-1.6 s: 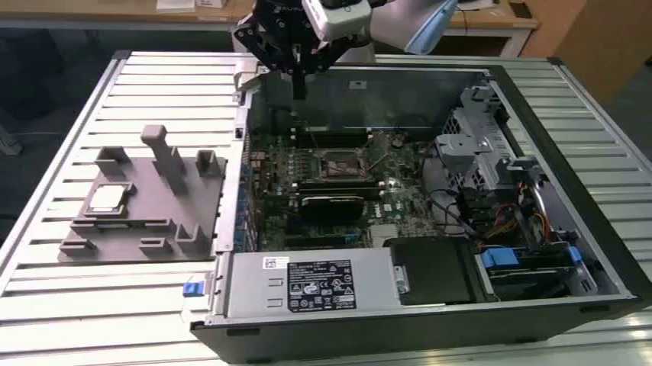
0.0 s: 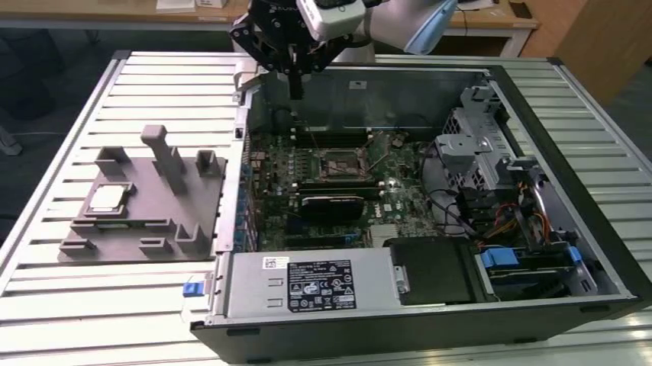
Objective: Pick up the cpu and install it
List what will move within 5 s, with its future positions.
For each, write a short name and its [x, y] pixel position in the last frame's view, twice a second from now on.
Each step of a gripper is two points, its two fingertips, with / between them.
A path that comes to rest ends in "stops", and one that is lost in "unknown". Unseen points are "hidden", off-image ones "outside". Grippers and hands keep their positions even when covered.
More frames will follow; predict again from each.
gripper: [297, 95]/[297, 95] [290, 95]/[290, 95] [281, 95]/[281, 95] [271, 95]/[271, 95] [260, 95]/[260, 95] [248, 95]/[247, 95] [234, 95]/[233, 95] [222, 96]/[221, 96] [211, 96]/[211, 96] [202, 97]/[201, 97] [193, 99]/[193, 99]

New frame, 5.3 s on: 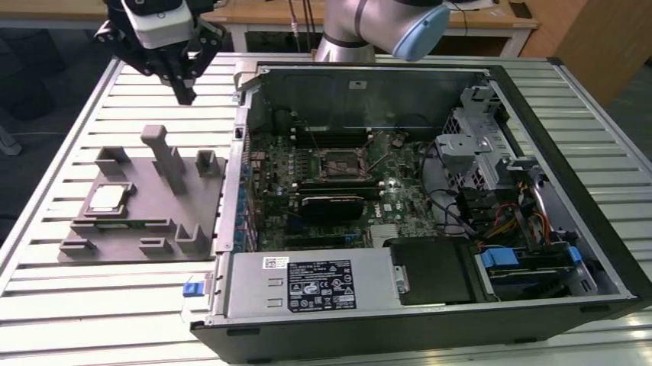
gripper: [189, 100]/[188, 100] [181, 102]/[181, 102] [175, 105]/[174, 105] [167, 108]/[167, 108] [160, 111]/[159, 111] [152, 113]/[152, 113] [145, 116]/[144, 116] [137, 119]/[136, 119] [129, 121]/[128, 121] [120, 124]/[120, 124] [115, 127]/[115, 127]

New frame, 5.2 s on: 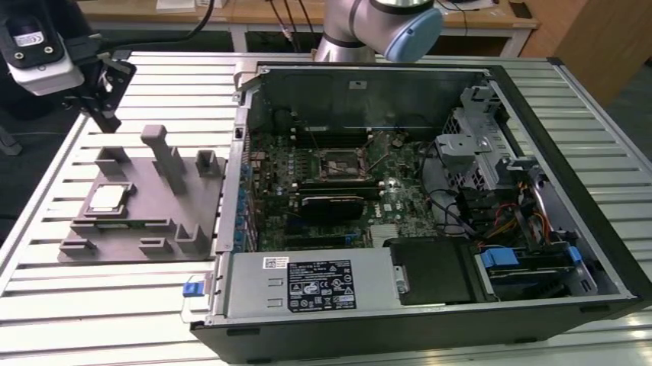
gripper: [114, 128]/[114, 128] [111, 130]/[111, 130] [110, 130]/[109, 130] [109, 130]/[108, 130] [107, 132]/[107, 132] [107, 133]/[106, 133] [107, 134]/[106, 134] [107, 135]/[106, 135] [106, 138]/[105, 138] [103, 141]/[103, 141] [101, 144]/[101, 144]

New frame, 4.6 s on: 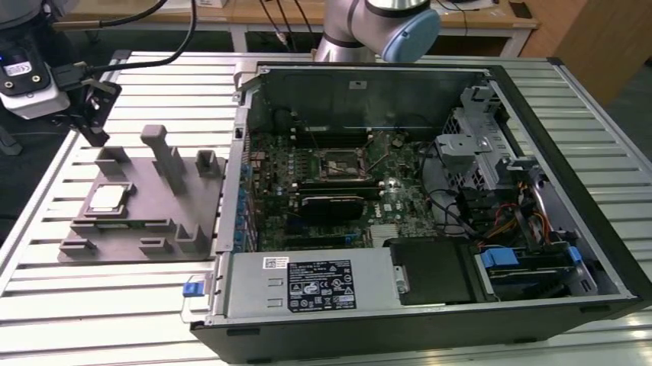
gripper: [103, 141]/[102, 141] [101, 145]/[100, 145] [101, 149]/[101, 149] [101, 152]/[101, 152] [101, 155]/[100, 155] [100, 159]/[99, 159] [98, 162]/[98, 162] [97, 165]/[97, 165] [97, 169]/[96, 169] [97, 173]/[96, 173] [99, 177]/[99, 177]

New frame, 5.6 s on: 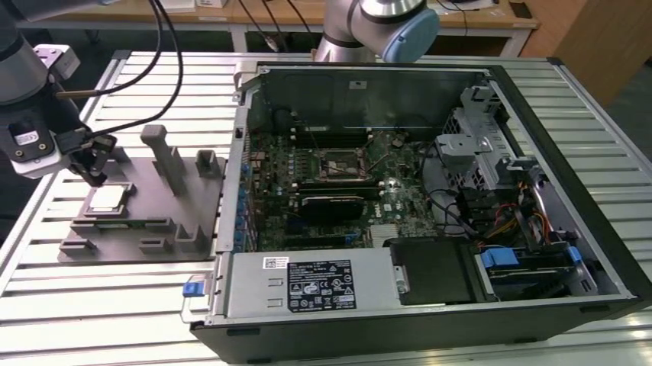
gripper: [101, 182]/[100, 182] [103, 186]/[103, 186] [105, 189]/[104, 189] [104, 192]/[104, 192] [105, 195]/[104, 195] [106, 195]/[106, 195] [107, 195]/[107, 195] [107, 195]/[107, 195] [108, 195]/[107, 195] [113, 195]/[101, 196] [119, 195]/[94, 195]

